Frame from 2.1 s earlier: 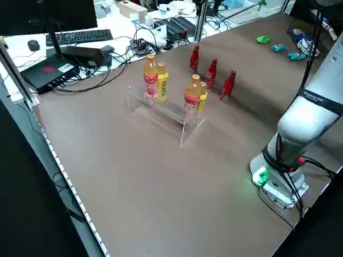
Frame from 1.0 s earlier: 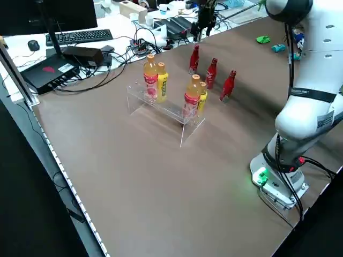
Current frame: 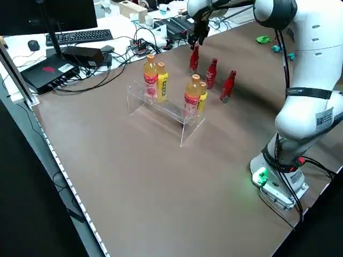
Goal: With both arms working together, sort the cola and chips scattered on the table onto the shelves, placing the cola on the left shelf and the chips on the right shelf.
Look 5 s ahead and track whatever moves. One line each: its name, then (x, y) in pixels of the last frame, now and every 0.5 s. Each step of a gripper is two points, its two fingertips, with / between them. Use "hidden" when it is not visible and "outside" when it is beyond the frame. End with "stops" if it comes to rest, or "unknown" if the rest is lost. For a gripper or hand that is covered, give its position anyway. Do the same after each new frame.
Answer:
red cola bottle: (194, 60) (194, 60) (194, 60) (194, 60) (185, 60) (174, 60) (165, 61) (172, 77) (177, 89) (179, 93) (181, 94)
green chip bag: (263, 40) (263, 40) (263, 40) (263, 40) (263, 39) (263, 39) (265, 36) (284, 17) (297, 3) hidden hidden
robot's left gripper: (200, 44)/(192, 49) (198, 46)/(192, 50) (198, 47)/(193, 50) (197, 48)/(193, 50) (191, 35)/(187, 37) (184, 19)/(178, 20) (167, 39)/(160, 41) (177, 61)/(171, 63) (180, 70)/(174, 73) (181, 72)/(173, 76) (182, 55)/(165, 61)
robot's right gripper: (307, 1)/(300, 4) (291, 15)/(279, 15) (280, 26)/(269, 23) (273, 34)/(264, 30) (269, 37)/(261, 33) (269, 40)/(261, 36) (265, 39)/(263, 38) (277, 22)/(275, 21) outside outside outside

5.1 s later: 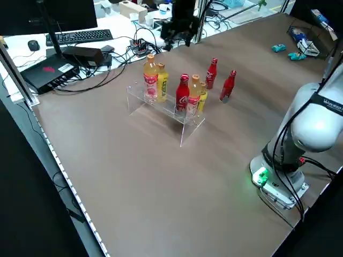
red cola bottle: (211, 74) (211, 74) (211, 74) (211, 74) (211, 74) (211, 74) (210, 73) (202, 64) (191, 55) (173, 63) (166, 71)
teal chip bag: (279, 48) (279, 48) (279, 48) (279, 48) (279, 48) (279, 48) (279, 48) (279, 48) (279, 48) (279, 48) (285, 38)
robot's left gripper: (187, 46)/(169, 50) (215, 41)/(202, 45) (217, 52)/(205, 57) (215, 63)/(207, 66) (217, 63)/(211, 65) (217, 64)/(212, 65) (216, 62)/(213, 63) (211, 46)/(208, 46) (198, 37)/(193, 37) (179, 45)/(172, 45) (166, 61)/(159, 62)
robot's right gripper: outside outside outside outside outside outside (299, 23)/(291, 24) (289, 40)/(282, 40) (285, 43)/(278, 43) (284, 47)/(277, 47) (281, 47)/(279, 47)

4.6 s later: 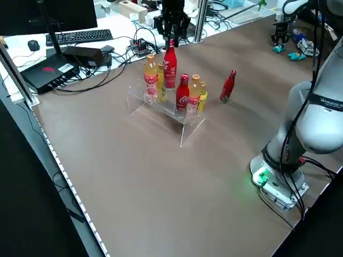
red cola bottle: (170, 65) (165, 73) (161, 81) (162, 82) (164, 83) (166, 83) (168, 85) (169, 87) stops
teal chip bag: (279, 48) (287, 36) (294, 25) hidden hidden hidden hidden hidden hidden hidden hidden
robot's left gripper: (176, 46)/(170, 47) (166, 63)/(158, 64) (166, 64)/(159, 64) (168, 66)/(161, 66) (169, 66)/(162, 67) (171, 66)/(164, 67) (172, 67)/(164, 68) (179, 62)/(159, 66) (202, 48)/(186, 52) (223, 61)/(211, 66) (233, 68)/(222, 73)
robot's right gripper: (283, 47)/(277, 47) (281, 47)/(279, 47) (300, 20)/(297, 21) outside outside outside outside outside outside outside (314, 13)/(301, 16)

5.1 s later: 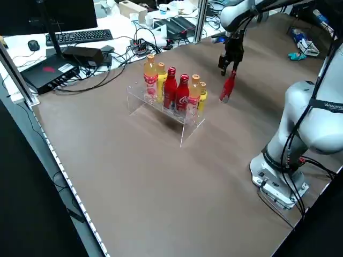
red cola bottle: (228, 87) (228, 87) (228, 87) (227, 85) (220, 73) (213, 61) (196, 60) (180, 58) (166, 59) (161, 65) (156, 70)
teal chip bag: (296, 56) (297, 57) (297, 57) (297, 56) (298, 51) (300, 46) hidden hidden hidden hidden hidden
robot's left gripper: (233, 69)/(223, 74) (234, 74)/(227, 78) (234, 74)/(228, 77) (235, 74)/(231, 76) (233, 71)/(230, 73) (222, 45)/(218, 46) (207, 30)/(202, 30) (186, 32)/(179, 33) (169, 42)/(162, 43) (161, 47)/(154, 48) (159, 53)/(152, 55)
robot's right gripper: (313, 15)/(300, 18) (311, 36)/(299, 39) (308, 52)/(297, 53) (306, 54)/(296, 55) (301, 56)/(297, 56) (301, 42)/(301, 42) (320, 10)/(320, 10) outside outside outside outside

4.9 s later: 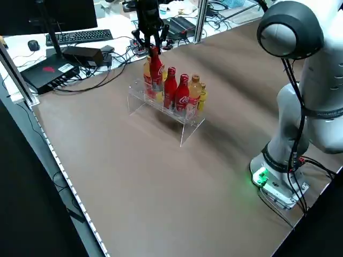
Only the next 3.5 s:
red cola bottle: (156, 70) (155, 73) (154, 77) (153, 81) stops
robot's left gripper: (159, 52)/(152, 54) (155, 57)/(148, 59) (157, 65)/(149, 67) (164, 50)/(145, 53) (182, 25)/(162, 24) (200, 19)/(184, 16) outside (217, 4)/(200, 6)

